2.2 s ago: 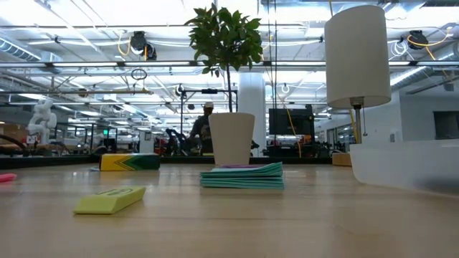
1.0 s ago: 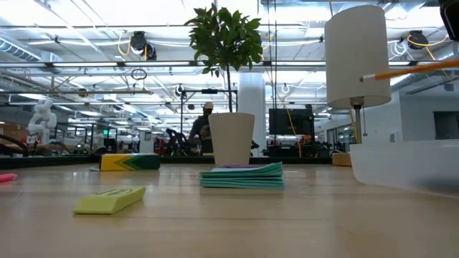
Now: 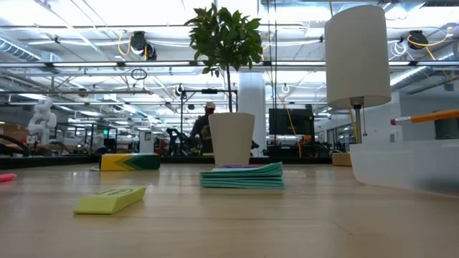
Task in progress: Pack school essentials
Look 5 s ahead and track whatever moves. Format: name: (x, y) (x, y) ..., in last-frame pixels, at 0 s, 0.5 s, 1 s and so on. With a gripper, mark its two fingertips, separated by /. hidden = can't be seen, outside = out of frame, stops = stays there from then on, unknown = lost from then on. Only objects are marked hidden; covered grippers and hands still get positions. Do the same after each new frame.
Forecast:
robot's left gripper: outside outside outside outside outside outside outside (7, 11)/outside outside outside outside

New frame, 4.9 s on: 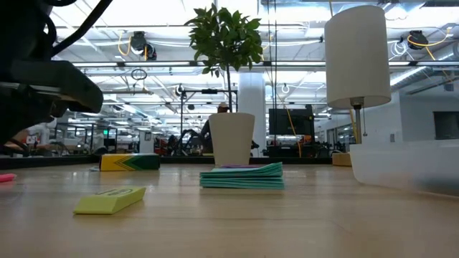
pink pen: (6, 178) (16, 181) (34, 175) (49, 139) (71, 117) (117, 94) (157, 61) (178, 23) (192, 17) (207, 12) (218, 7)
robot's left gripper: outside outside outside (22, 144)/(27, 142) (55, 115)/(58, 113) (95, 112)/(97, 110) (137, 69)/(138, 66) (159, 25)/(159, 23) (161, 1)/outside (192, 15)/(192, 13) (199, 14)/(199, 12)
robot's right gripper: outside outside outside outside outside outside outside outside outside outside outside/(259, 6)

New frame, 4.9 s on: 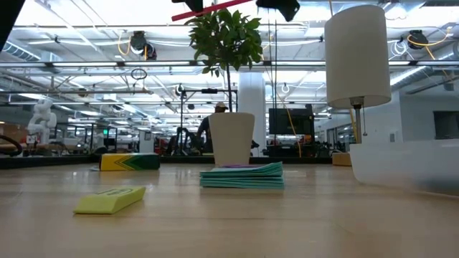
pink pen: (218, 7) (219, 7) (219, 7) (222, 7) (254, 10) hidden hidden hidden (430, 99) (428, 108) hidden
robot's left gripper: (199, 14)/(199, 12) (201, 14)/(201, 12) (201, 13)/(201, 12) (200, 13)/(201, 10) (186, 19)/outside (183, 13)/outside outside outside outside outside outside
robot's right gripper: outside/(260, 6) outside/(260, 9) outside/(261, 3) outside/(261, 2) outside/(288, 2) outside outside outside outside outside outside

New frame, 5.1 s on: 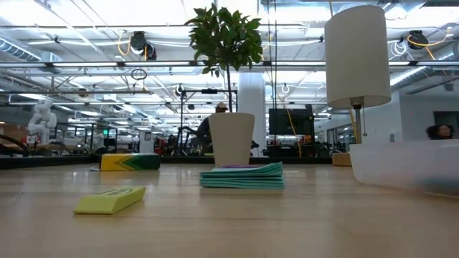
purple-handled scissors: (235, 168) (235, 168) (235, 168) (235, 168) (235, 168) (235, 168) (235, 168) (235, 168) (233, 169) (219, 169) (219, 167)
robot's left gripper: outside outside outside (212, 11)/outside (234, 64)/(255, 51) (233, 123)/(251, 118) (234, 147)/(252, 145) (232, 159)/(250, 160) (230, 172)/(247, 173) (243, 174)/(249, 175) (242, 170)/(249, 171)

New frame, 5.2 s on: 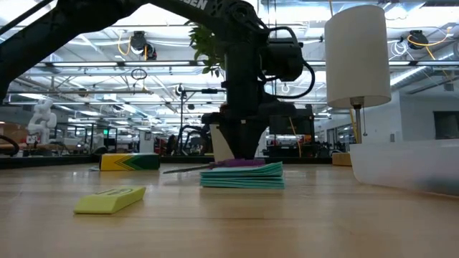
purple-handled scissors: (219, 166) (217, 153) (251, 92) (284, 31) (303, 4) (306, 2) (305, 4) (308, 5) hidden hidden hidden
robot's left gripper: (243, 164)/(250, 164) (243, 151)/(251, 151) (254, 89)/(261, 85) (285, 25)/(292, 18) outside outside outside outside outside outside (219, 5)/outside
robot's right gripper: outside outside outside outside outside/(320, 16) outside/(304, 19) (297, 2)/(300, 13) (300, 6)/(301, 10) (311, 2)/(312, 4) outside outside

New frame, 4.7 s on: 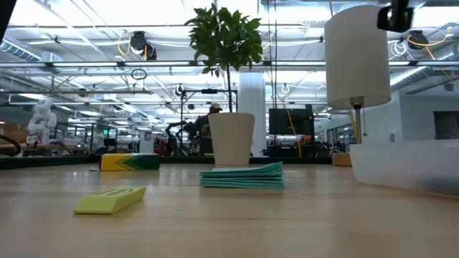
purple-handled scissors: hidden (355, 11) (412, 50) (420, 59) (414, 65) (412, 83) (419, 109) (430, 125) hidden hidden hidden
robot's left gripper: outside (218, 4)/outside (219, 4)/outside outside outside outside outside outside outside outside outside

